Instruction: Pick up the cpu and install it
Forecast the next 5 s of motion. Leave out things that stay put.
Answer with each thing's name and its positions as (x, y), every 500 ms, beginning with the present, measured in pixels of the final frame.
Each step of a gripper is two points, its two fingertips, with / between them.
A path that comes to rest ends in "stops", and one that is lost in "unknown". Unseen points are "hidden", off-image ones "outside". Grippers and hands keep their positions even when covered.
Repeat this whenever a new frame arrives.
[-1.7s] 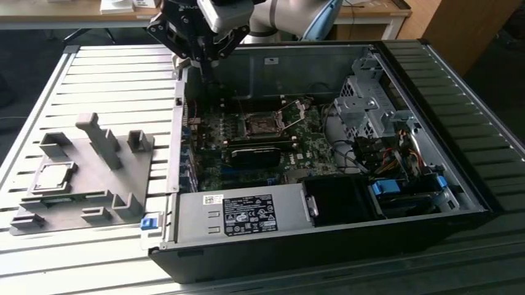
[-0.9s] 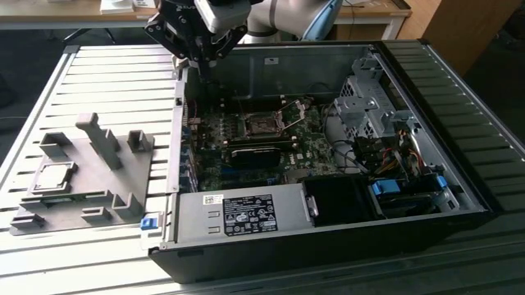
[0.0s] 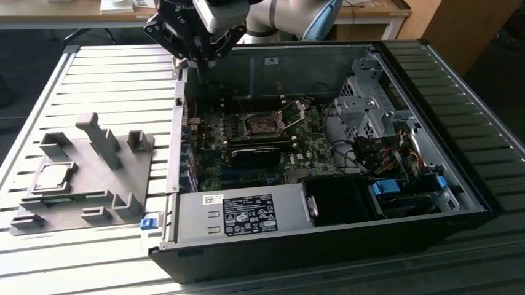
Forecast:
gripper: (209, 91)/(209, 91) (208, 91)/(208, 91) (207, 91)/(207, 91) (206, 91)/(206, 91) (205, 91)/(205, 91) (201, 91)/(201, 91) (197, 92)/(197, 92) (195, 92)/(194, 92) (192, 92)/(192, 93) stops

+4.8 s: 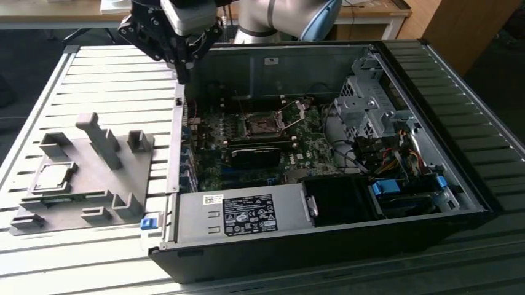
gripper: (189, 93)/(189, 93) (187, 93)/(187, 93) (185, 93)/(185, 93) (183, 94)/(183, 94) (181, 94)/(181, 94) (180, 94)/(180, 94) (178, 94)/(178, 95) (177, 95)/(176, 95) (175, 95)/(175, 95) stops

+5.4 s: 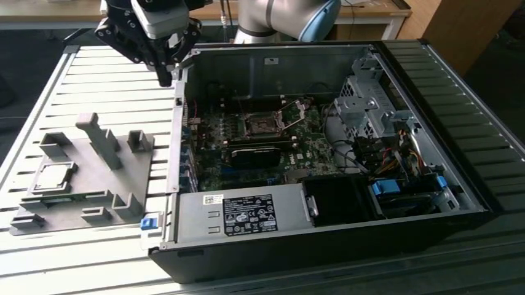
gripper: (171, 96)/(171, 96) (170, 96)/(170, 96) (169, 96)/(168, 96) (167, 96)/(167, 96) (166, 97)/(165, 97) (164, 97)/(164, 97) (163, 97)/(163, 97) (162, 97)/(161, 97) stops

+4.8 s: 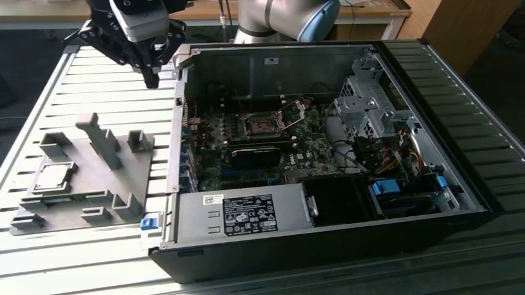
gripper: (159, 98)/(158, 98) (157, 98)/(157, 98) (156, 98)/(155, 98) (155, 98)/(154, 98) (153, 98)/(153, 98) (152, 99)/(152, 99) (151, 99)/(150, 99) (149, 99)/(149, 99) (148, 99)/(148, 99) stops

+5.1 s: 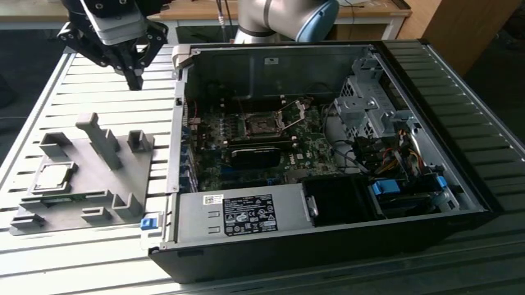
gripper: (143, 100)/(143, 100) (138, 101)/(137, 101) (133, 101)/(133, 101) (130, 102)/(130, 102) (128, 102)/(127, 102) (125, 103)/(124, 103) (122, 103)/(122, 103) (120, 103)/(119, 103) (117, 104)/(116, 104) (113, 104)/(113, 104) (110, 105)/(109, 105)

